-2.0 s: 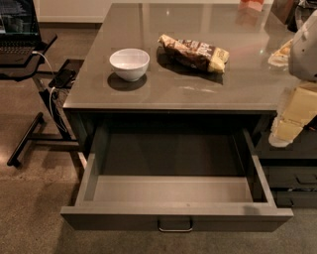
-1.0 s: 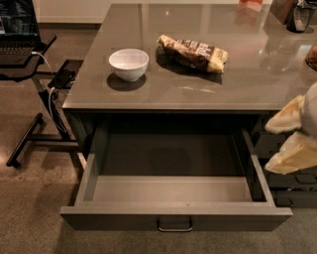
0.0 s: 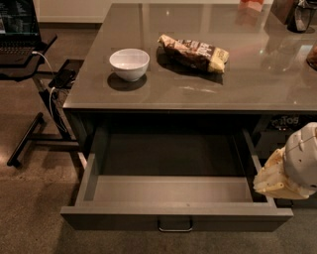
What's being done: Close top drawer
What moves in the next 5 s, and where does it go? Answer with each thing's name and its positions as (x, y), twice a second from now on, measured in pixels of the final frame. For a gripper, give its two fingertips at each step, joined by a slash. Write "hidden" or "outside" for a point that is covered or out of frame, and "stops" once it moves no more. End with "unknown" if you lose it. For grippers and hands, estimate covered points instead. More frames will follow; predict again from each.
dark gray drawer with metal handle: (175, 178) (175, 178) (175, 178) (175, 178) (175, 178) (175, 178) (175, 178) (175, 171) (173, 157) (172, 149) (172, 145)
robot gripper: (255, 182)/(255, 188) (244, 201)/(242, 207) (231, 221)/(230, 227) (221, 233)/(220, 238) (215, 232)/(214, 238) (215, 231)/(215, 237) (214, 231)/(214, 236) (212, 210)/(210, 234) (212, 182)/(209, 220) (210, 166)/(208, 184) (210, 155)/(206, 182)

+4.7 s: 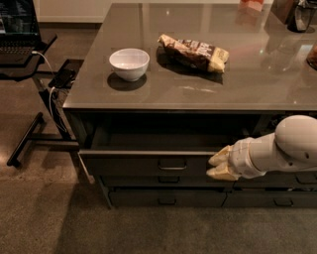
robot gripper: (210, 161)/(208, 173) (210, 152)/(206, 186) (211, 142)/(204, 199) (210, 143)/(199, 192) (210, 143)/(200, 178) (210, 143)/(201, 171) (210, 144)/(200, 174) (210, 145)/(200, 183) (210, 141)/(201, 192) (214, 139)/(206, 197) (216, 148)/(211, 203)

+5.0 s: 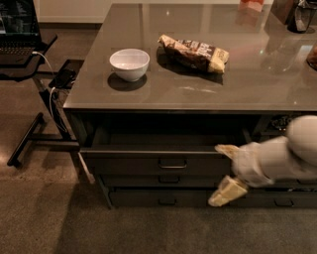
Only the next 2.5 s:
robot gripper: (216, 148)/(211, 203) (218, 163)/(215, 187) (214, 160)/(212, 169) (210, 150)/(209, 153) (211, 147)/(210, 150) (211, 147)/(211, 150)

